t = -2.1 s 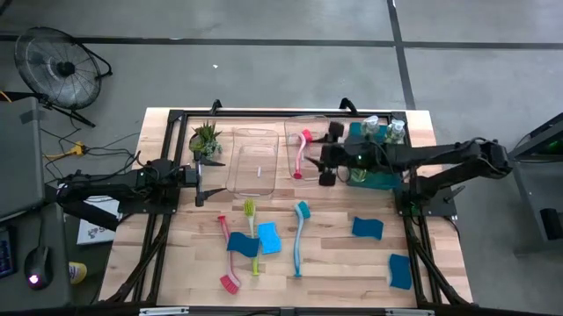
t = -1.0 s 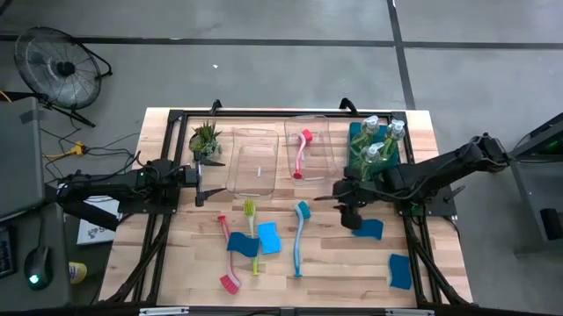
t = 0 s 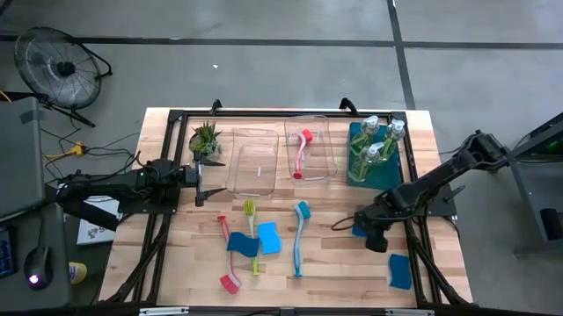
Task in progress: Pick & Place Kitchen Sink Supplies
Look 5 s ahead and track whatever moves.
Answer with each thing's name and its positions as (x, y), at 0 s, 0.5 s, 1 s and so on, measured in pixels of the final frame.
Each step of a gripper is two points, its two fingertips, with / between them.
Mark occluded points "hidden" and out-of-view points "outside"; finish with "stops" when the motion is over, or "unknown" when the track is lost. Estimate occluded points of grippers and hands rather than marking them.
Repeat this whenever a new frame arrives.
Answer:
blue sponge: (368, 228) (367, 228) (366, 228) (366, 228) (366, 228) (367, 228) (367, 228) (367, 228) (364, 228) (360, 228) (349, 224)
robot's right gripper: (371, 245)/(374, 228) (373, 245)/(376, 229) (376, 252)/(382, 239) (370, 240)/(374, 226) (364, 236)/(366, 220) (363, 238)/(366, 221) (362, 237)/(365, 219) (363, 237)/(364, 222) (362, 234)/(363, 222) (358, 231)/(359, 225) (350, 227)/(351, 224)

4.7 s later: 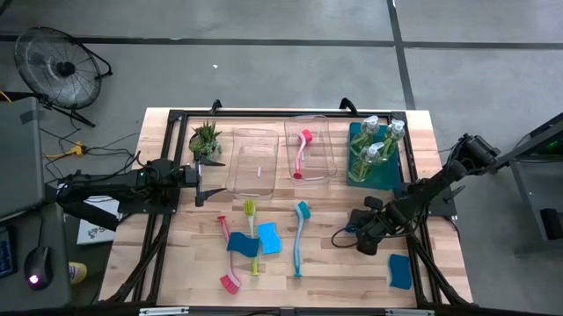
blue sponge: (357, 227) (343, 222) (331, 218) (319, 214) (315, 210) (314, 207) (313, 202) (308, 197) (302, 185) (294, 177) (286, 169)
robot's left gripper: (226, 167)/(226, 189) (226, 167)/(226, 189) (226, 167)/(226, 189) (226, 167)/(226, 189) (226, 167)/(226, 188) (225, 166)/(227, 188) (220, 155)/(224, 178) (223, 158)/(225, 182) (235, 157)/(237, 181) (260, 153)/(261, 177) (273, 150)/(275, 174)
robot's right gripper: (356, 230)/(357, 225) (342, 227)/(343, 223) (322, 221)/(322, 217) (314, 216)/(314, 212) (312, 212)/(312, 207) (311, 210)/(311, 206) (309, 204)/(310, 200) (305, 199)/(306, 195) (298, 189)/(299, 185) (294, 175)/(296, 172) (279, 168)/(281, 165)

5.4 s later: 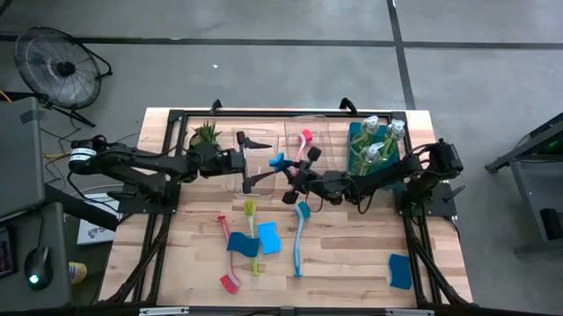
blue sponge: (280, 163) (279, 161) (278, 159) (278, 160) (278, 161) (277, 160) (271, 154) (256, 158) (253, 164) (255, 169) (258, 168)
robot's left gripper: (272, 148)/(275, 172) (272, 146)/(276, 170) (280, 147)/(283, 170) (281, 152)/(282, 163) (281, 158)/(282, 159) (281, 159)/(282, 159) (275, 151)/(275, 152) (265, 156)/(265, 158) (261, 164)/(261, 166) stops
robot's right gripper: (276, 164)/(278, 161) (274, 160)/(275, 157) (274, 159)/(276, 156) (274, 160)/(276, 157) (274, 159)/(276, 156) (272, 164)/(277, 155) (277, 169)/(283, 155) (281, 176)/(287, 162) (280, 177)/(285, 164) (280, 179)/(285, 166) (280, 184)/(285, 170)

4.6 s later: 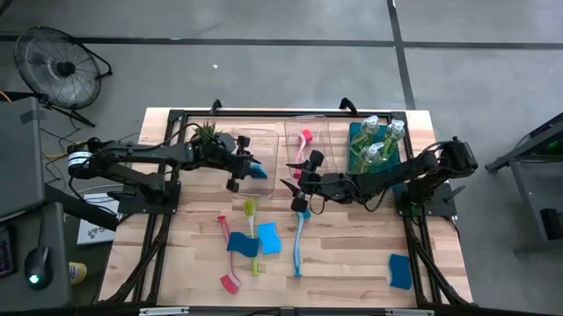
blue sponge: (255, 170) (259, 167) (263, 164) (264, 162) (259, 159) stops
robot's left gripper: (261, 164)/(259, 170) (263, 161)/(261, 170) (255, 162)/(253, 171) (249, 182)/(247, 191) (238, 190)/(236, 199) stops
robot's right gripper: (280, 179)/(285, 166) (283, 187)/(287, 173) (298, 207)/(302, 197) (310, 228)/(315, 221) (308, 241)/(307, 230) (306, 239)/(298, 231) (304, 233)/(295, 226) (304, 233)/(294, 229) (304, 234)/(294, 230) (302, 234)/(296, 232) (302, 235)/(300, 234)

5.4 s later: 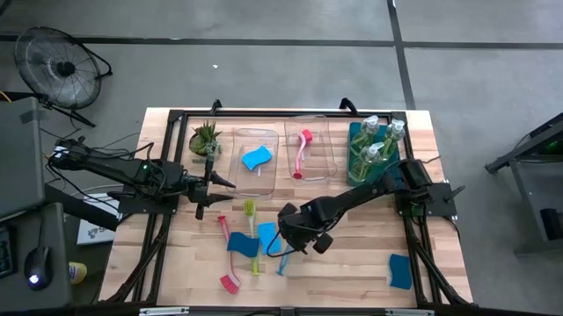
blue dish brush: (292, 239) (281, 219) (279, 184) (284, 157) (296, 148) (296, 149) (293, 152) (296, 149) (301, 144) stops
robot's right gripper: (298, 235)/(296, 233) (292, 215)/(291, 212) (306, 178)/(306, 175) (312, 156)/(312, 154) (318, 143)/(317, 141) (322, 133)/(320, 131) (306, 139)/(304, 137) (300, 155)/(298, 153) (301, 147)/(300, 145) (301, 146)/(300, 143) (304, 144)/(303, 141)

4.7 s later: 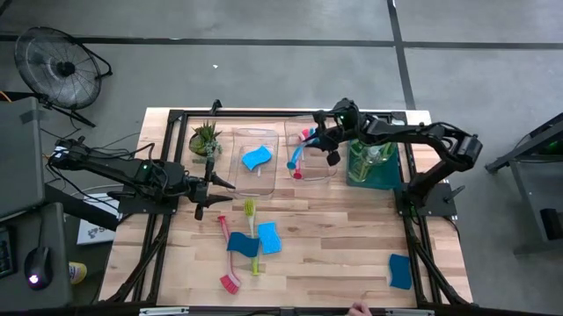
blue dish brush: (303, 147) (302, 146) (301, 145) (300, 145) (300, 145) (300, 145) (301, 146) (308, 146) (313, 146) (316, 147) (318, 147)
robot's right gripper: (302, 145)/(302, 142) (304, 142)/(303, 139) (305, 142)/(304, 136) (302, 140)/(301, 130) (295, 158)/(294, 149) (283, 162)/(281, 149) (281, 162)/(279, 152) (285, 159)/(285, 156) (294, 172)/(293, 170) (301, 165)/(300, 163) (308, 164)/(304, 160)

